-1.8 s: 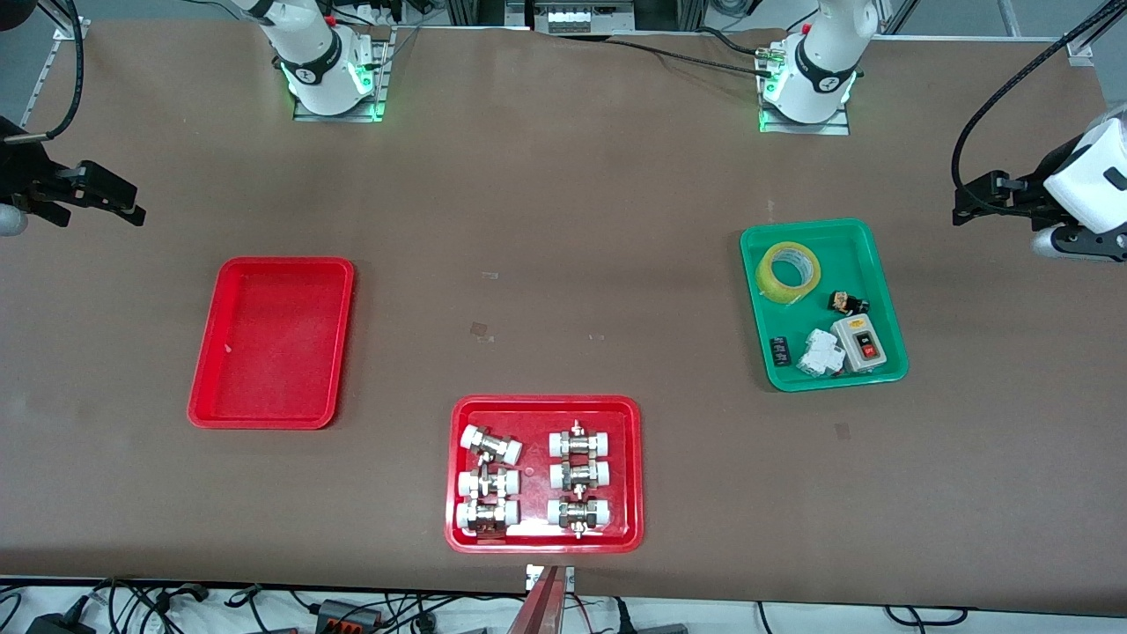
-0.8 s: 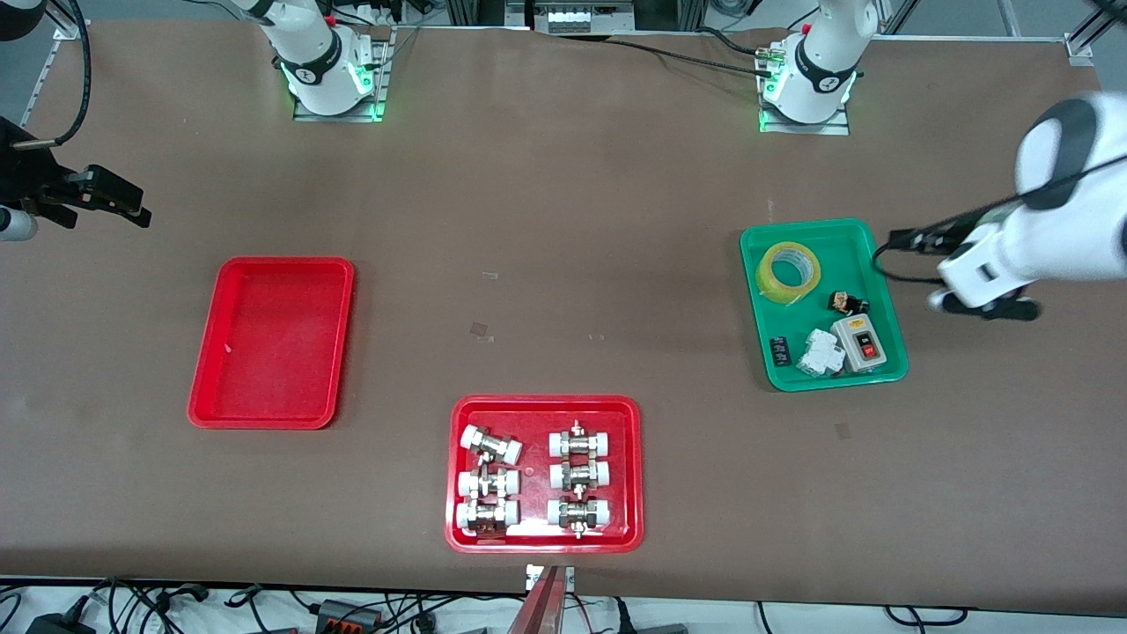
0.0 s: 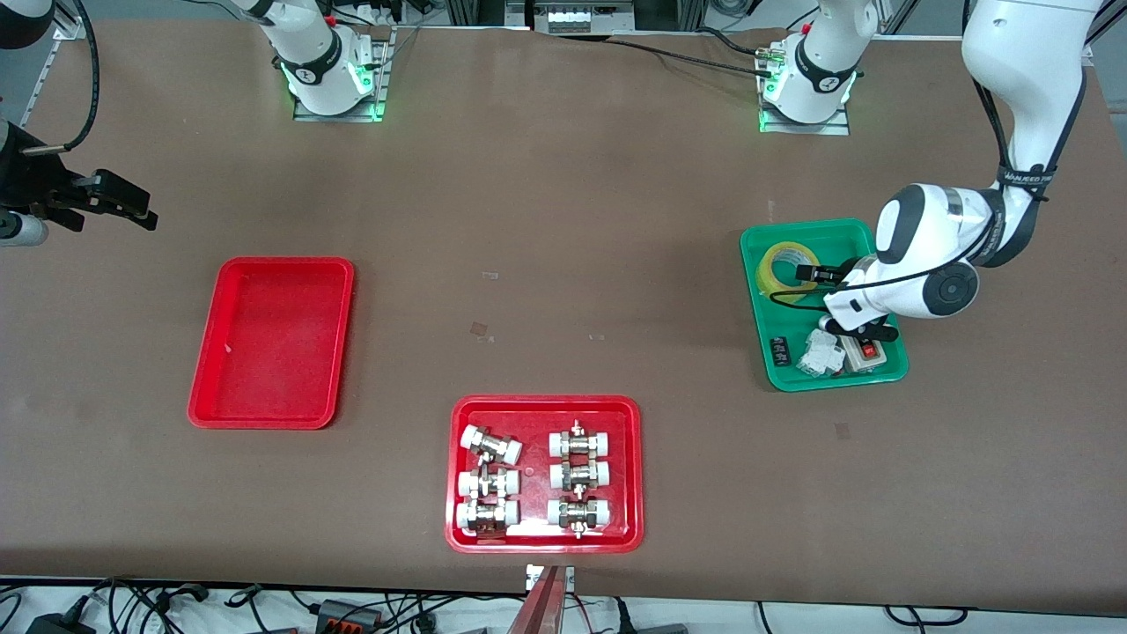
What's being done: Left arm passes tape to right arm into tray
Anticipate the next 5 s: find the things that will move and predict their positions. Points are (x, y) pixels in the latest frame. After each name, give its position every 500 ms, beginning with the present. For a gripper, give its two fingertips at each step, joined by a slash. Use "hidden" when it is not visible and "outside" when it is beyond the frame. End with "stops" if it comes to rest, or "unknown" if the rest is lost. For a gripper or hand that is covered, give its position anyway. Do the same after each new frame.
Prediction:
yellow tape roll: (789, 271) (789, 271) (785, 270) (763, 259) (699, 237) (624, 261) (560, 266) (551, 269) stops
robot's left gripper: (802, 273)/(846, 279) (795, 274)/(836, 278) (802, 275)/(813, 276) (791, 266)/(803, 268) (733, 229)/(747, 232) (640, 251)/(654, 253) (581, 267)/(593, 269) stops
robot's right gripper: (83, 225)/(151, 224) (86, 229)/(154, 228) (86, 230)/(153, 229) (87, 230)/(154, 229) (112, 237)/(178, 234) (262, 276)/(312, 263) (431, 292)/(471, 268) (483, 313)/(514, 275) (503, 306)/(531, 272) (508, 298)/(535, 267) (514, 284)/(538, 254)

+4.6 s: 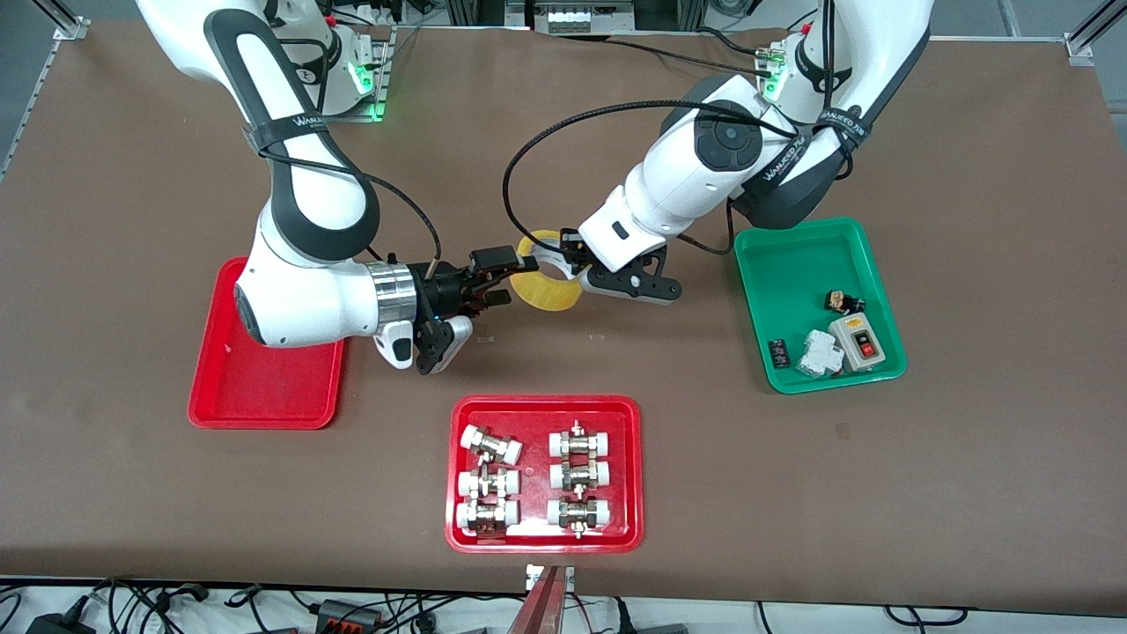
yellow tape roll: (549, 269) (549, 269) (549, 269) (549, 269) (549, 269) (549, 269) (550, 271) (551, 273) (548, 271) (530, 278) (469, 307)
robot's left gripper: (574, 269)/(586, 271) (574, 269)/(586, 271) (574, 269)/(587, 271) (574, 270)/(587, 272) (574, 270)/(587, 272) (574, 270)/(588, 273) (573, 274)/(598, 278) (574, 275)/(601, 279) (577, 278)/(605, 282) (577, 279)/(611, 284) (580, 276)/(634, 283)
robot's right gripper: (510, 295)/(536, 265) (514, 284)/(537, 253) (515, 281)/(538, 252) (523, 277)/(536, 258) (523, 277)/(536, 258) (523, 277)/(536, 258) (524, 276)/(537, 257) (524, 276)/(537, 257) (521, 274)/(534, 256) (503, 278)/(517, 262) (439, 306)/(453, 293)

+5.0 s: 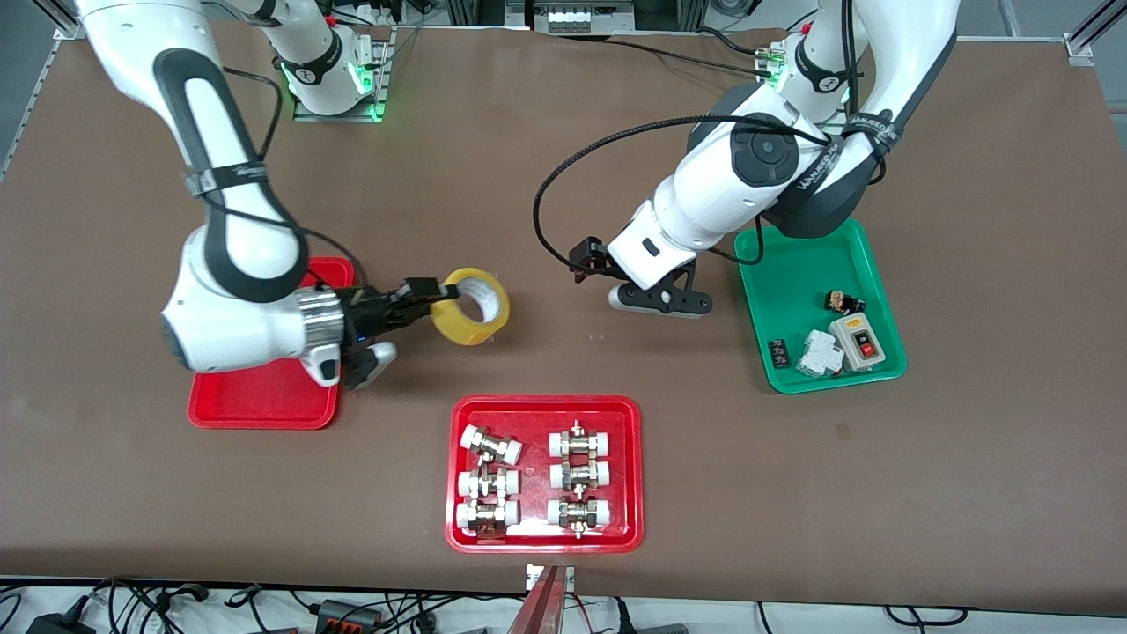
yellow tape roll: (470, 306) (364, 341) (282, 349) (275, 353) (269, 354) (273, 352) (289, 353) (284, 361) stops
robot's left gripper: (579, 276)/(634, 283) (660, 265)/(716, 278) (791, 228)/(846, 252) (826, 196)/(882, 222) (818, 180)/(876, 200) (859, 186)/(917, 207) (946, 206)/(1014, 227) (923, 210)/(996, 215) (927, 224)/(999, 229) stops
robot's right gripper: (440, 305)/(454, 292) (336, 338)/(348, 330) (256, 338)/(264, 334) (266, 338)/(273, 332) (252, 350)/(268, 339) (259, 347)/(274, 337) (275, 348)/(289, 337) (240, 363)/(266, 345) (159, 343)/(206, 327) (150, 299)/(212, 293) (59, 305)/(133, 304)

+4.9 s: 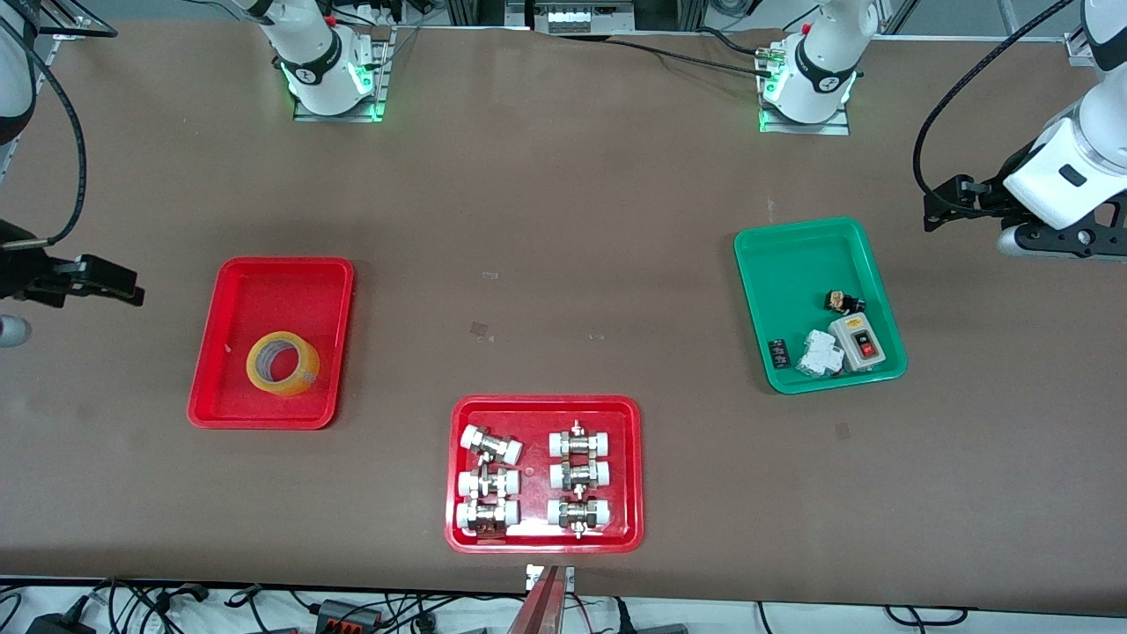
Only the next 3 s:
robot's right gripper: (66, 299)/(140, 298) (44, 310)/(122, 309) (39, 281)/(117, 282) (70, 245)/(143, 246) (67, 230)/(140, 232) stops

